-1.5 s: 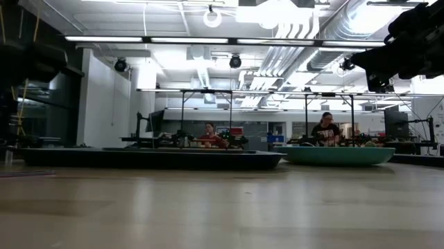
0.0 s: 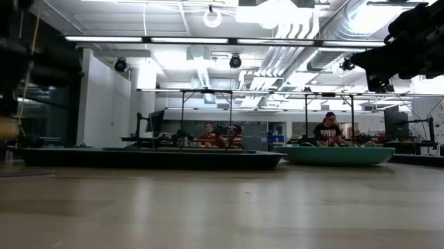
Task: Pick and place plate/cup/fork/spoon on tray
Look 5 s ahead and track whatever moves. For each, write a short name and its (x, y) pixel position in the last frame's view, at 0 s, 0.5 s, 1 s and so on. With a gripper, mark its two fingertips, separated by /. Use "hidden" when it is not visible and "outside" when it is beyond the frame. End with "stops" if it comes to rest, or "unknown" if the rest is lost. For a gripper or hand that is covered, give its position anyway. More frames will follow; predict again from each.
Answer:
metal spoon with wooden handle: (2, 129) (65, 90) (127, 52) (153, 39) (156, 43) (162, 58) (164, 64) (166, 67) (166, 69) (224, 145) (224, 151)
left gripper: outside outside (158, 17)/(162, 26) (159, 22)/(163, 30) (161, 30)/(164, 37) (167, 46)/(170, 53) (171, 53)/(173, 60) (171, 57)/(173, 64) (172, 58)/(173, 65) (170, 57)/(171, 65) (167, 56)/(168, 65)
right gripper: (350, 58)/(351, 62) (350, 58)/(351, 62) (350, 58)/(351, 62) (345, 44)/(346, 48) (336, 22)/(337, 25) (260, 37)/(265, 46) (187, 44)/(195, 57) (178, 29)/(186, 43) (180, 32)/(185, 42) (184, 43)/(187, 46) (193, 73)/(196, 76)

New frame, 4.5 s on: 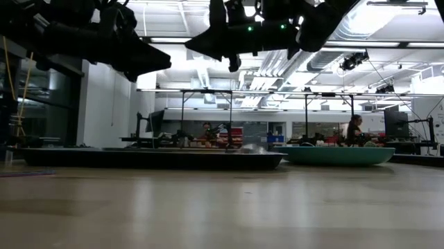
metal spoon with wooden handle: (228, 150) (224, 151) (222, 152) (222, 152) (222, 152) (224, 148) (224, 140) (222, 127) (223, 127) (235, 95) (217, 61)
black tray: (148, 158) (148, 158) (148, 158) (148, 158) (148, 158) (154, 158) stops
left gripper: (170, 57)/(171, 65) (166, 56)/(167, 65) (164, 55)/(166, 65) (164, 55)/(166, 65) (164, 55)/(166, 65) (164, 55)/(166, 65) (160, 51)/(160, 59) (150, 41)/(149, 48) (140, 35)/(144, 45) (140, 30)/(144, 41) (147, 38)/(146, 46)
right gripper: (185, 44)/(187, 46) (194, 76)/(197, 78) (211, 120)/(215, 121) (227, 153)/(233, 151) (230, 155)/(236, 154) (233, 151)/(238, 149) (234, 144)/(237, 142) (231, 135)/(234, 133) (231, 134)/(234, 132) (235, 96)/(239, 97) (215, 67)/(216, 70)

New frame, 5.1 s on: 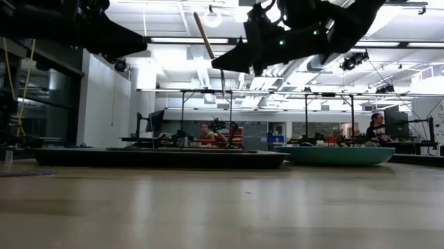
metal spoon with wooden handle: (214, 57) (213, 56) (212, 55) (211, 54) (209, 48) (187, 48) (173, 54) (173, 53) (173, 53) (170, 54) (158, 55)
left gripper: (148, 39)/(146, 47) (149, 39)/(147, 47) (150, 39)/(148, 47) (149, 37)/(150, 45) (152, 31)/(155, 41) (163, 26)/(166, 37) (167, 24)/(170, 38) (174, 23)/(176, 36) (177, 27)/(177, 36) (173, 28)/(174, 36) (160, 33)/(159, 40)
right gripper: (212, 63)/(213, 67) (210, 62)/(212, 67) (209, 61)/(211, 66) (208, 60)/(210, 65) (207, 54)/(208, 59) (185, 56)/(186, 61) (171, 61)/(173, 66) (171, 58)/(172, 64) (171, 59)/(172, 64) (173, 62)/(176, 67) (176, 68)/(187, 73)

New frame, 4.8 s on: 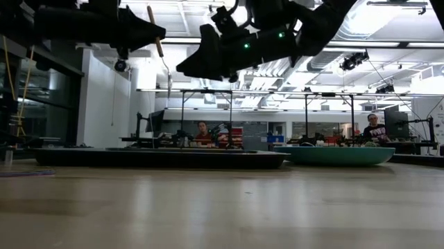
metal spoon with wooden handle: (162, 53) (152, 59) (153, 59) (158, 64) (162, 69) (166, 74) (188, 82) (201, 89) (194, 91) (187, 90) (192, 94)
left gripper: (165, 30)/(164, 37) (152, 39)/(150, 44) (153, 39)/(151, 46) (153, 36)/(151, 44) (153, 33)/(151, 42) (153, 30)/(151, 41) (149, 25)/(147, 36) (150, 33)/(149, 43) (153, 60)/(157, 63) (154, 84)/(158, 77) (161, 86)/(159, 76)
right gripper: (176, 68)/(185, 74) (176, 68)/(190, 71) (156, 77)/(169, 79) (162, 84)/(174, 87) (169, 90)/(179, 95) (175, 97)/(184, 103) (201, 97)/(210, 102) (223, 99)/(230, 102) (226, 103)/(232, 103) (220, 106)/(225, 103) (226, 109)/(230, 106)

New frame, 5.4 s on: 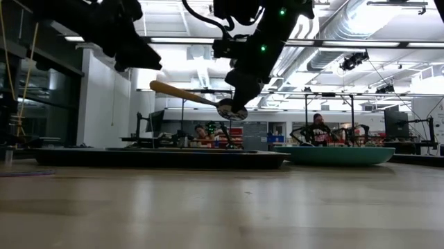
metal spoon with wooden handle: (199, 100) (197, 99) (195, 97) (189, 93) (190, 95) (191, 98) (184, 101) (177, 104) stops
left gripper: (161, 68)/(161, 58) (177, 83)/(178, 74) (174, 96)/(177, 89) (172, 100)/(173, 93) (179, 87)/(180, 79) (185, 73)/(187, 66) (177, 82)/(176, 69) (169, 92)/(166, 72) (166, 99)/(162, 81) (163, 106)/(159, 92) (160, 112)/(157, 101)
right gripper: (233, 113)/(237, 109) (231, 112)/(235, 109) (229, 111)/(234, 108) (224, 108)/(229, 105) (225, 112)/(230, 109) (227, 116)/(231, 112) (221, 114)/(226, 110) (216, 112)/(220, 109) (214, 110)/(219, 108) stops

